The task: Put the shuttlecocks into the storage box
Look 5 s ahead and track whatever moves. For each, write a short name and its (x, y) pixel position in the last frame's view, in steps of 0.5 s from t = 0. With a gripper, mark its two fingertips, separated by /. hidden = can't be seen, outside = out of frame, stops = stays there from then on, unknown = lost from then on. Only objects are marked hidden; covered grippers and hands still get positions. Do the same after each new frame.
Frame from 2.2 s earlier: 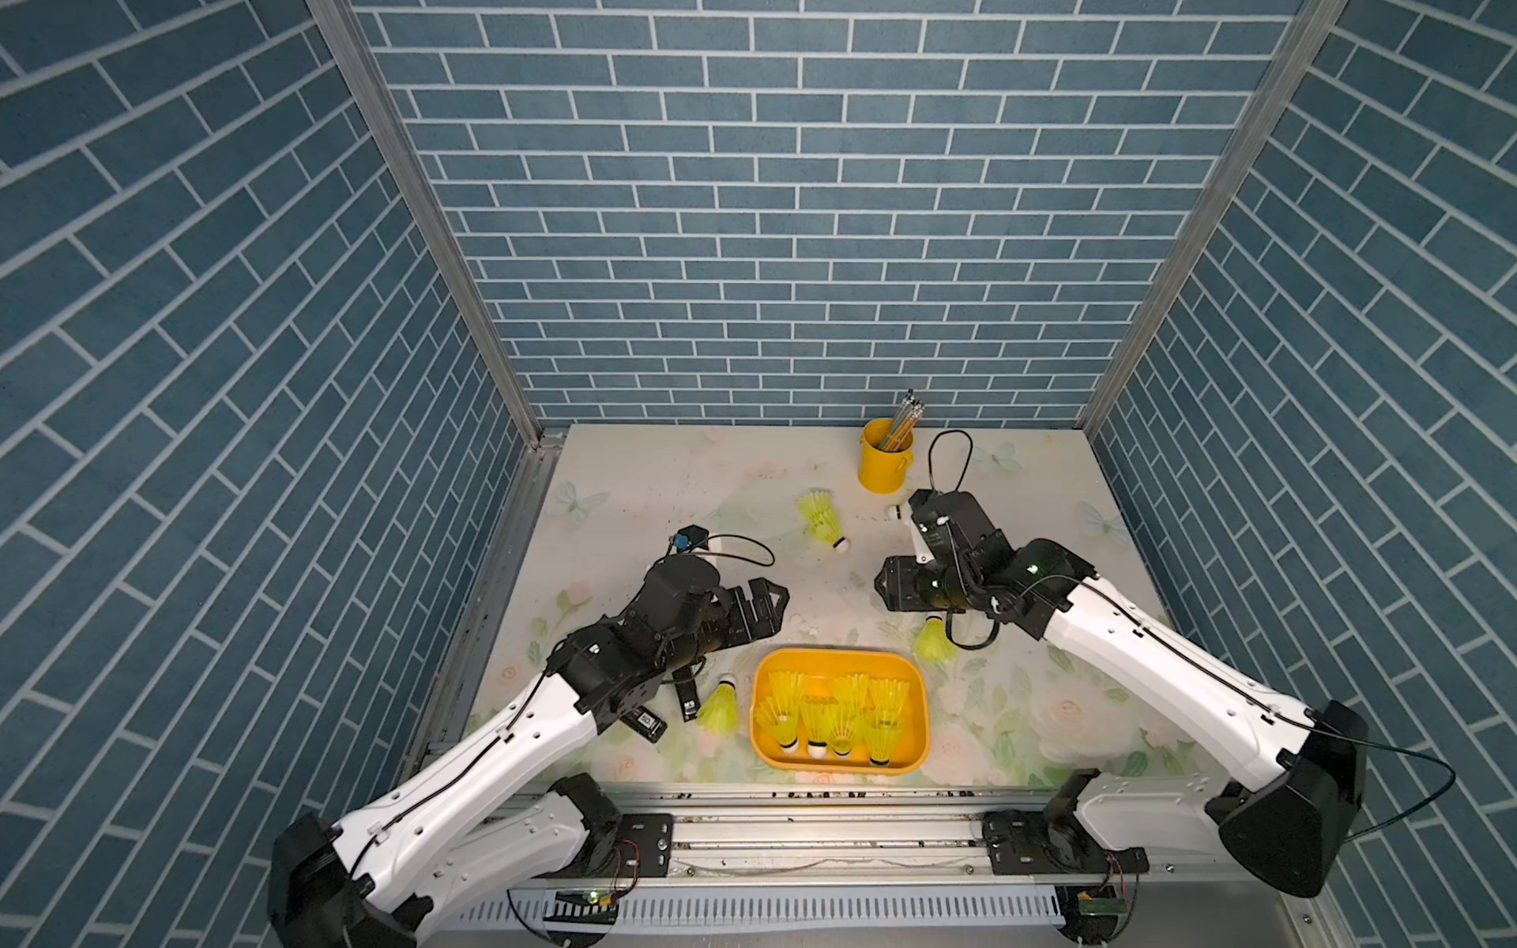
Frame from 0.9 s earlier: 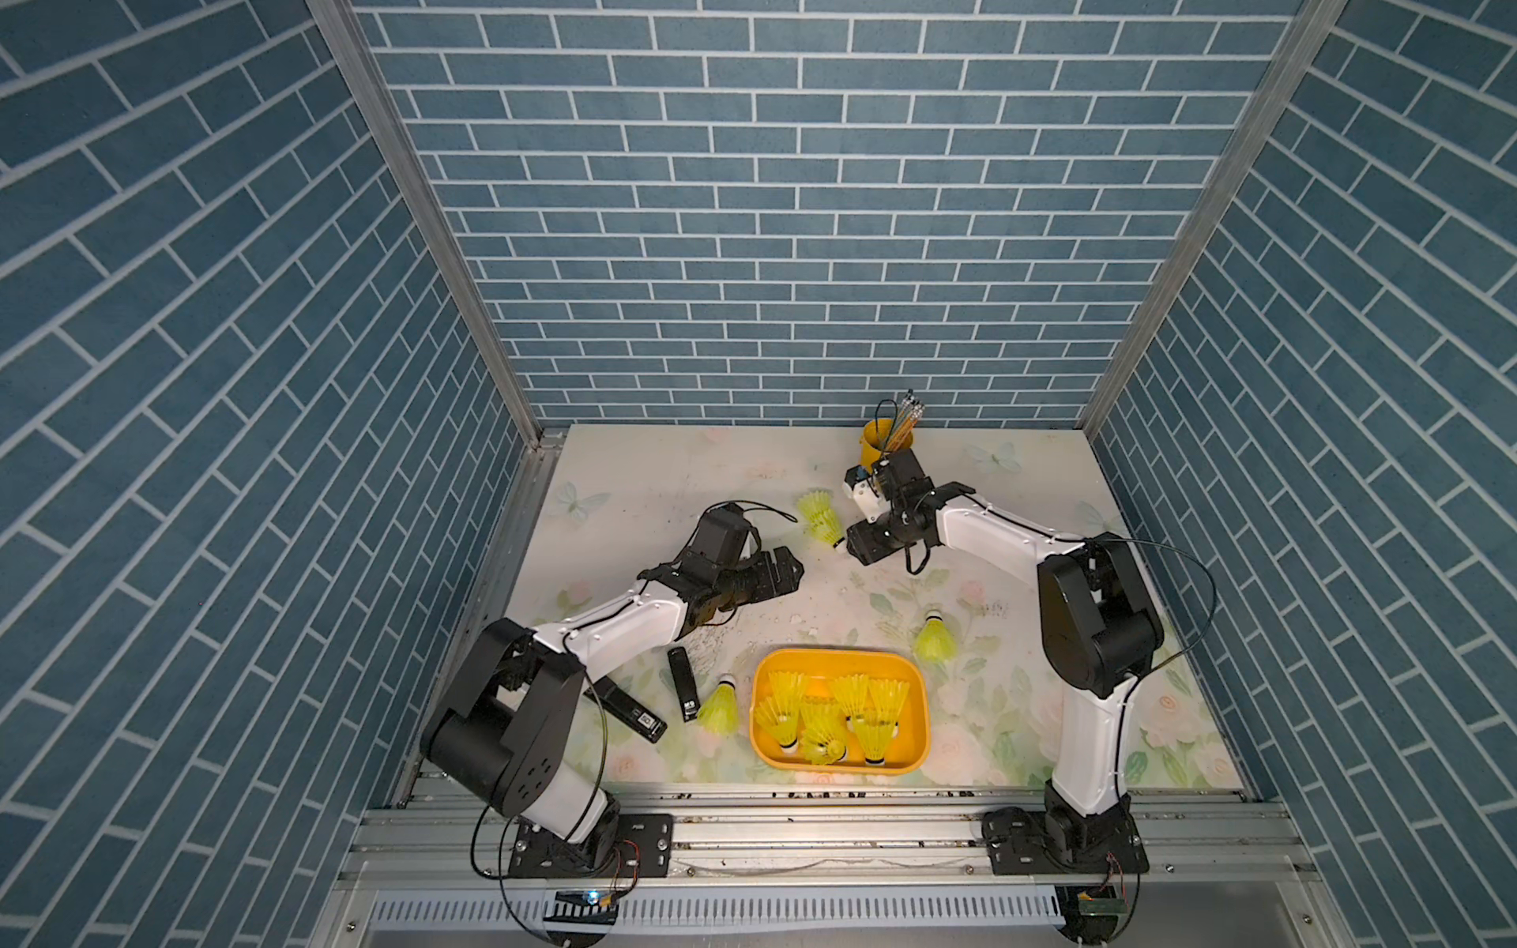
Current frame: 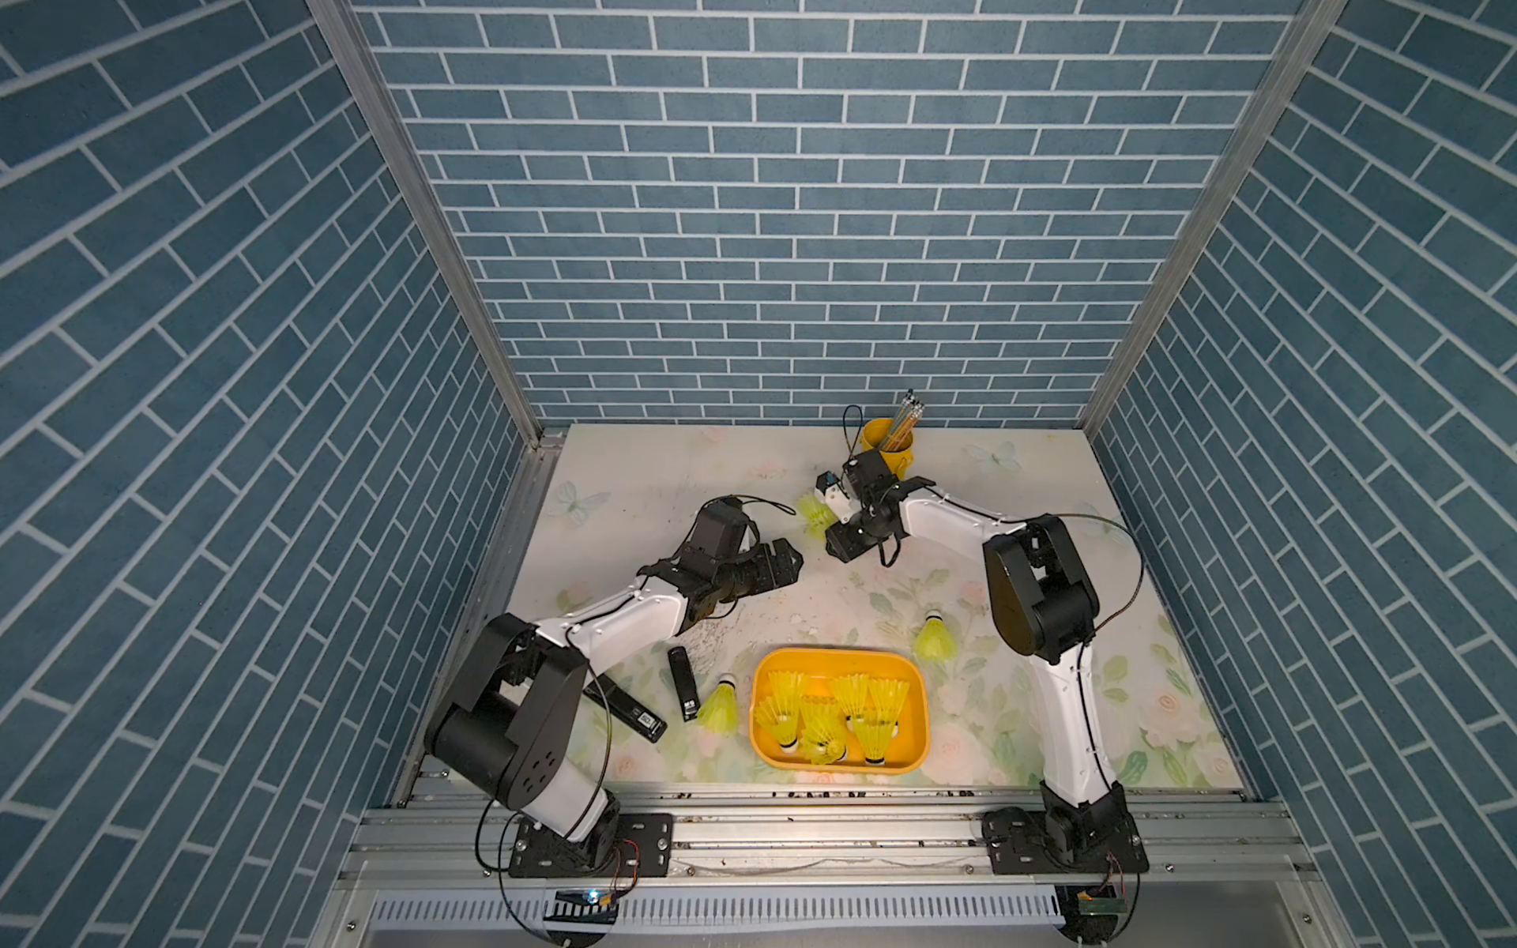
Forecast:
yellow shuttlecock: (825, 526) (826, 530) (830, 539) (842, 551) (864, 571) (870, 629) (870, 668) (866, 680) (864, 686) stops
yellow shuttlecock: (813, 510) (812, 511) (809, 518) (826, 528) (845, 542) (849, 562) (850, 567) stops
robot's left gripper: (756, 574)/(801, 559) (754, 571)/(799, 558) (752, 575)/(797, 562) (752, 576)/(797, 563) (765, 585)/(813, 578) (779, 629)/(831, 633) (787, 670)/(839, 683) (792, 678)/(844, 694) stops
robot's right gripper: (826, 552)/(844, 541) (827, 556)/(838, 549) (834, 561)/(845, 554) (839, 573)/(851, 567) (863, 595)/(875, 590) (866, 657)/(880, 654) (868, 700)/(882, 698) (865, 706)/(880, 705) (863, 710)/(878, 708) (865, 714)/(887, 712) (868, 691)/(891, 688)

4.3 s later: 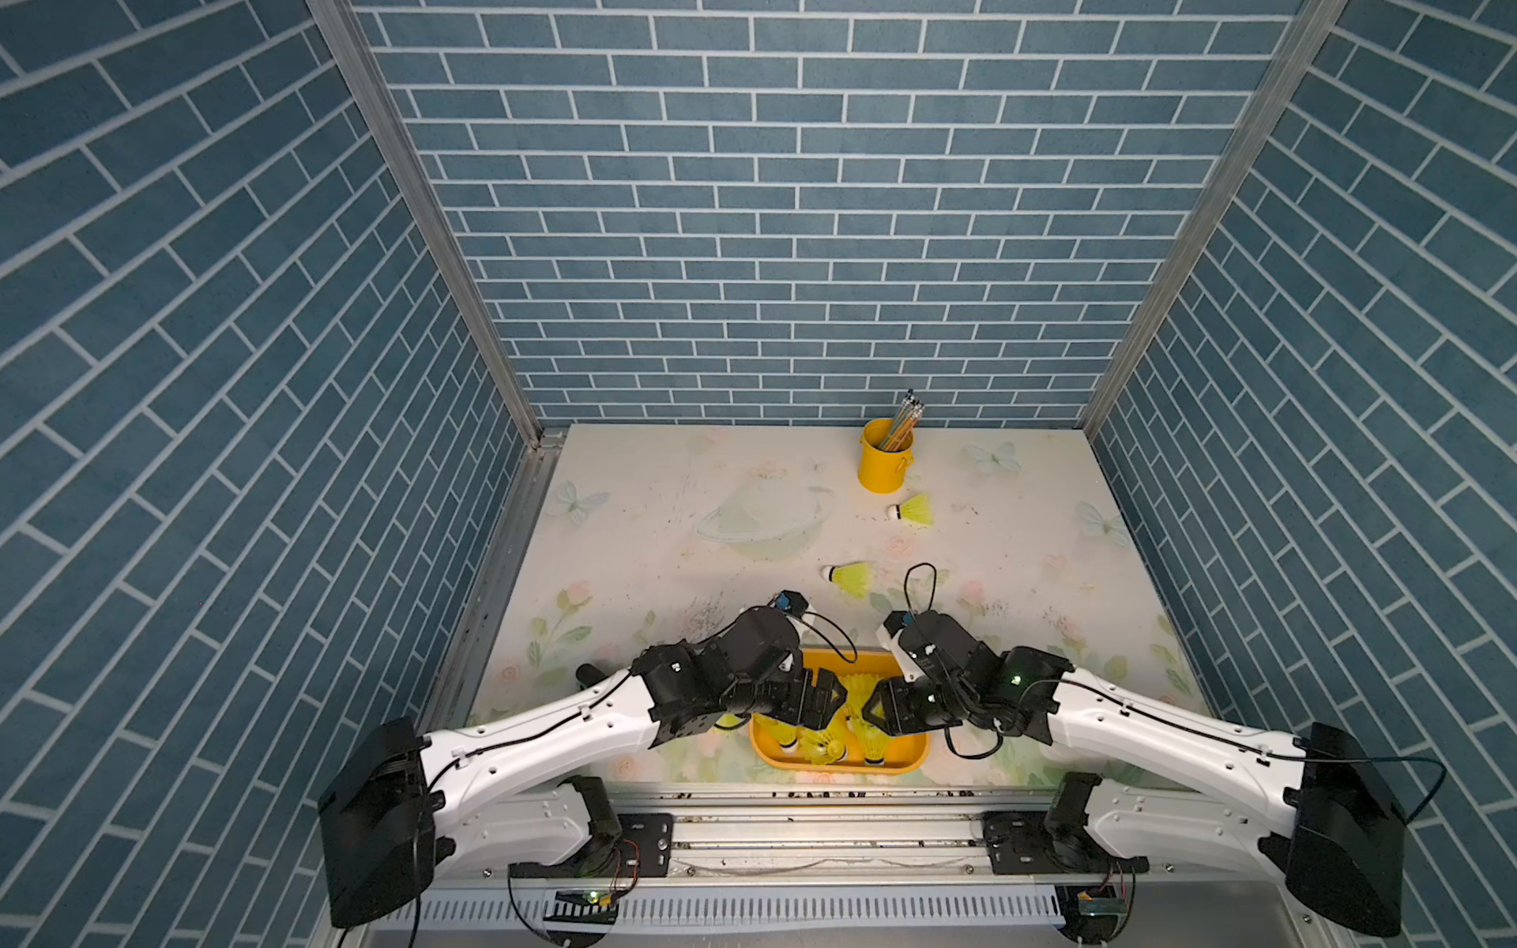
yellow shuttlecock: (849, 578) (849, 578) (849, 578) (849, 578) (849, 578) (849, 578) (850, 577) (852, 573) (837, 568) (811, 563) (794, 575)
robot's left gripper: (793, 681)/(845, 698) (792, 681)/(845, 697) (789, 671)/(843, 687) (771, 608)/(824, 624) (786, 560)/(820, 598) (809, 550)/(823, 595) (826, 554)/(833, 591) (838, 566)/(841, 582) (828, 572)/(833, 586) (809, 536)/(822, 547) (790, 593)/(807, 599)
robot's right gripper: (863, 715)/(884, 712) (866, 701)/(888, 698) (870, 665)/(895, 663) (885, 626)/(922, 630) (886, 573)/(936, 596) (895, 564)/(935, 598) (905, 566)/(942, 607) (908, 568)/(944, 611) (913, 564)/(951, 605) (904, 579)/(953, 606) (871, 611)/(919, 616)

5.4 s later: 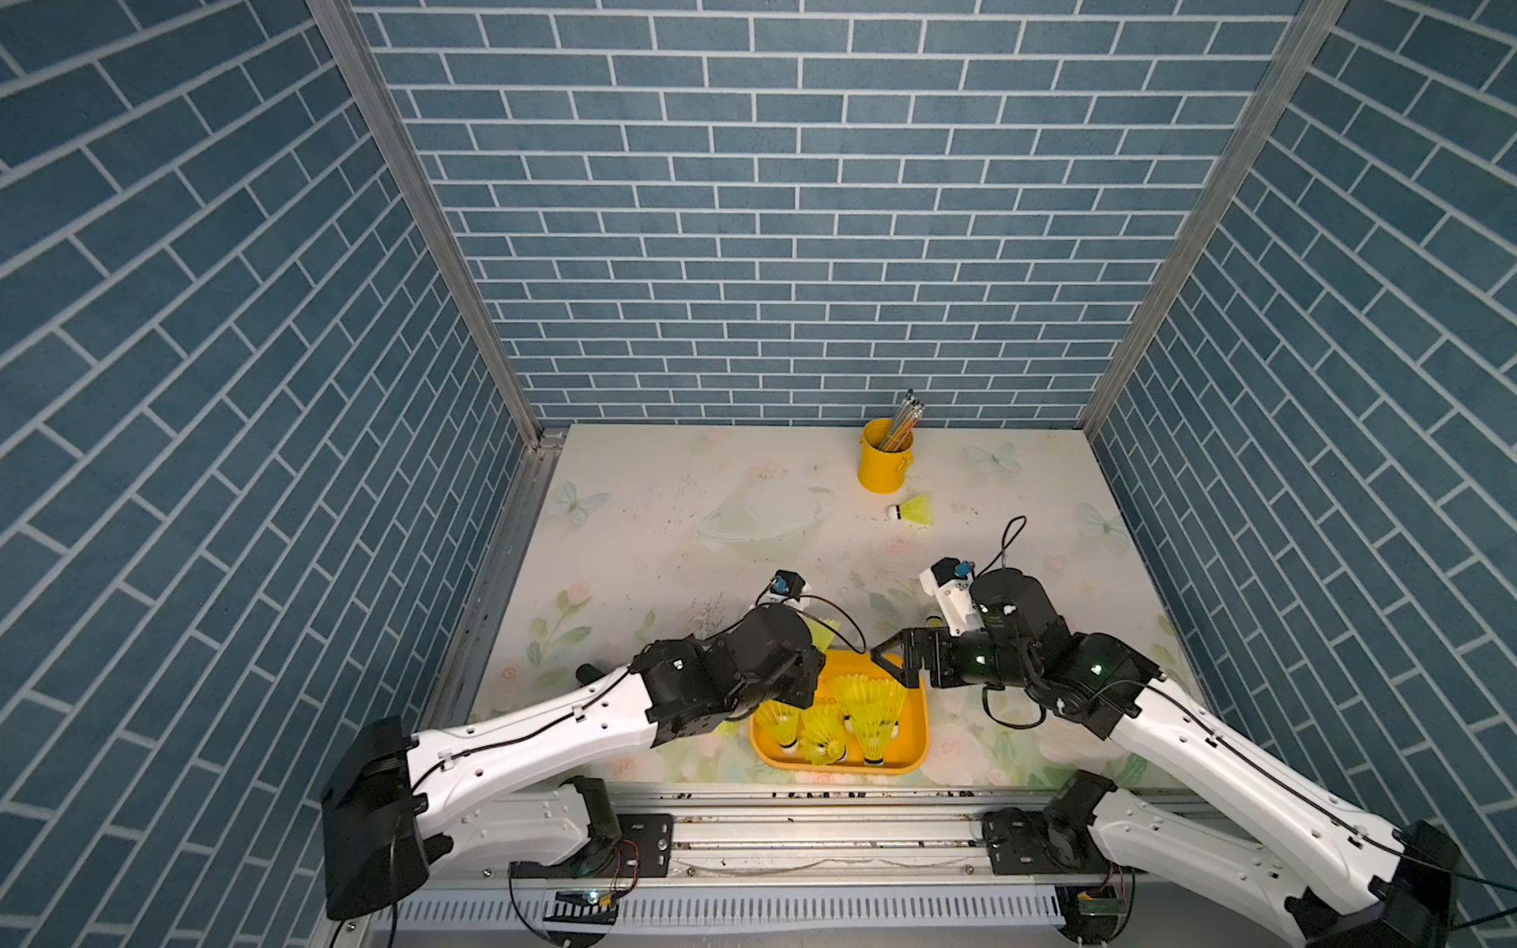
yellow shuttlecock: (813, 640) (820, 692) (828, 704) hidden hidden hidden hidden hidden (841, 730) stops
robot's left gripper: (806, 656)/(823, 661) (814, 718)/(833, 720) (817, 731)/(835, 733) (823, 734)/(842, 736) (824, 731)/(852, 735) (829, 726)/(859, 730) (815, 731)/(853, 736) (818, 714)/(860, 720) (795, 632)/(851, 635) (784, 562)/(836, 570) (790, 512)/(831, 521)
robot's right gripper: (873, 655)/(919, 651) (875, 691)/(920, 681) (868, 705)/(914, 693) (868, 709)/(915, 698) (868, 708)/(915, 699) (873, 706)/(922, 697) (873, 696)/(924, 688) (893, 647)/(947, 650) (951, 598)/(1012, 611) (914, 537)/(957, 558) (897, 503)/(925, 535)

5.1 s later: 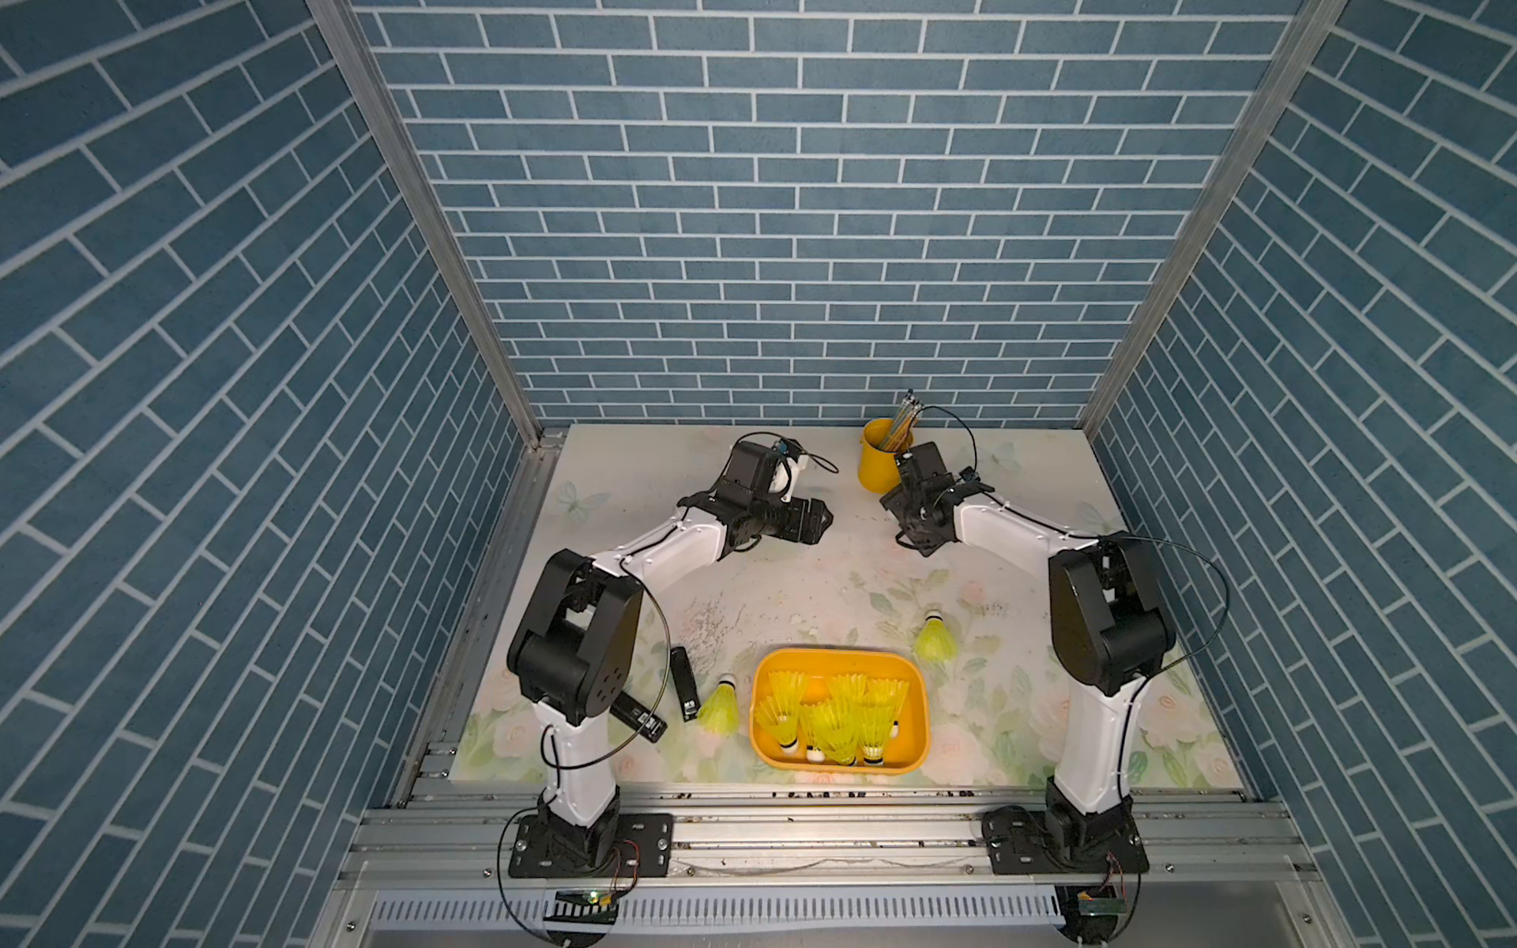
yellow shuttlecock: hidden hidden hidden hidden hidden hidden hidden (851, 531) (805, 596) (778, 648) (774, 675)
robot's left gripper: (791, 510)/(831, 518) (789, 509)/(827, 517) (787, 507)/(826, 515) (788, 500)/(826, 509) (787, 502)/(825, 510) (781, 517)/(820, 524) (767, 534)/(808, 537) (737, 578)/(780, 575) (715, 644)/(757, 638) (704, 677)/(746, 669) (701, 692)/(744, 684)
robot's right gripper: (894, 501)/(920, 534) (883, 483)/(902, 516) (886, 488)/(903, 518) (889, 500)/(901, 518) (892, 507)/(900, 519) (896, 501)/(905, 512) (870, 498)/(884, 507) (838, 539)/(852, 542) (794, 618)/(807, 615) (770, 677)/(783, 671) (768, 702)/(781, 694)

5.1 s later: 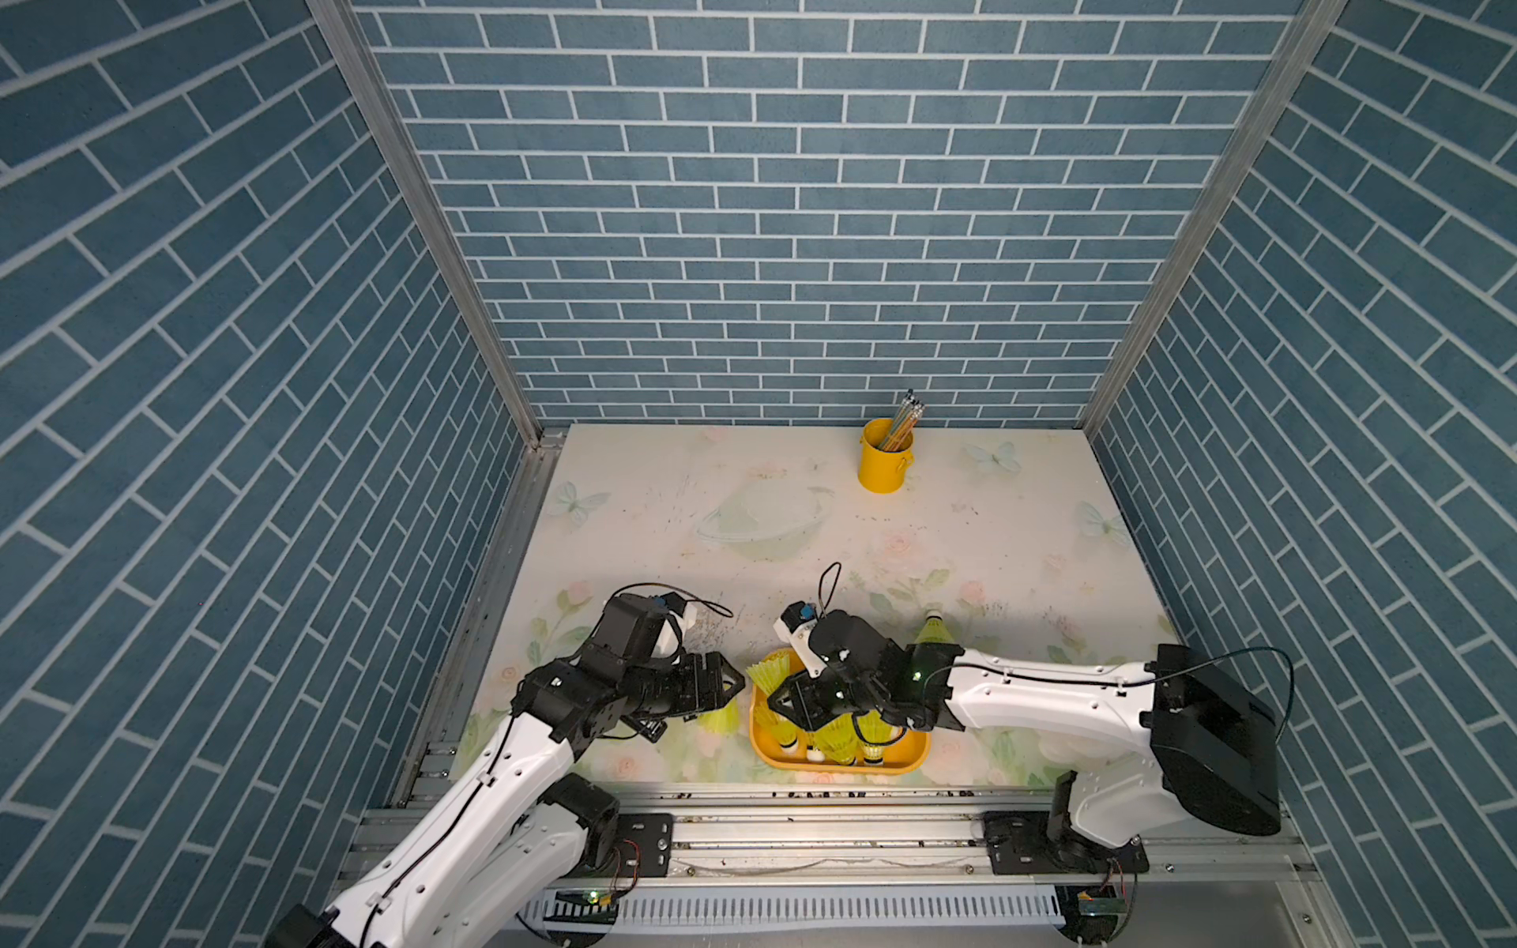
yellow shuttlecock: (773, 680) (776, 689) (777, 697) (777, 703) stops
yellow shuttlecock: (721, 706) (721, 706) (721, 706) (721, 706) (721, 706) (721, 706) (721, 706) (721, 706) (721, 706) (732, 680) (758, 605)
robot's left gripper: (702, 693)/(744, 684) (702, 694)/(744, 684) (700, 690)/(742, 679) (695, 671)/(731, 665) (707, 670)/(740, 668) (711, 671)/(744, 669) (716, 676)/(742, 676) (720, 680)/(743, 681) (726, 680)/(741, 681) (737, 652)/(752, 653) (754, 573)/(768, 573)
robot's right gripper: (769, 704)/(782, 697) (771, 710)/(789, 700) (772, 708)/(799, 693) (769, 693)/(803, 675) (776, 674)/(816, 654) (780, 627)/(823, 614) (782, 624)/(825, 611) (780, 621)/(823, 608) (782, 625)/(824, 612) (786, 621)/(829, 610) (803, 597)/(846, 591)

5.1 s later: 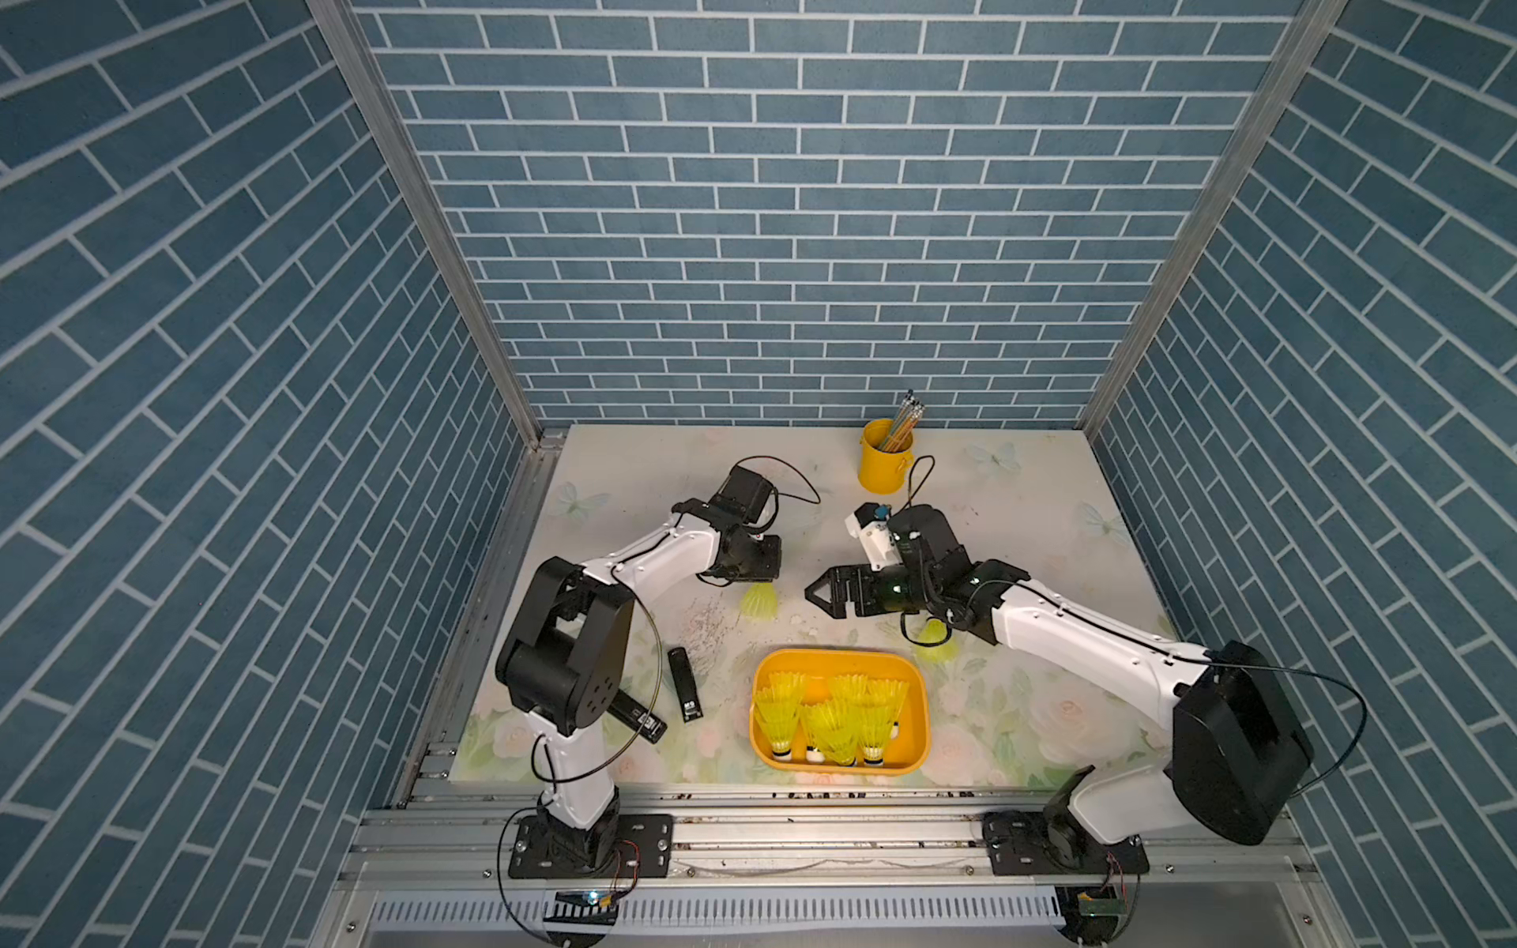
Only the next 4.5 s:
yellow shuttlecock: (761, 595) (775, 600) (775, 600) (781, 602) (809, 581) (818, 558) (816, 544) (815, 538) (811, 536) (796, 526)
robot's left gripper: (759, 570)/(773, 570) (757, 576)/(792, 569) (722, 562)/(748, 565) (725, 589)/(756, 604) (759, 572)/(790, 592) (774, 556)/(802, 580) (784, 540)/(804, 557) (792, 540)/(804, 550) (786, 547)/(798, 557) (779, 547)/(795, 551)
robot's right gripper: (807, 592)/(851, 587) (834, 584)/(879, 584) (845, 591)/(892, 585) (844, 591)/(891, 584) (859, 572)/(901, 575) (860, 568)/(898, 573) (876, 558)/(911, 576) stops

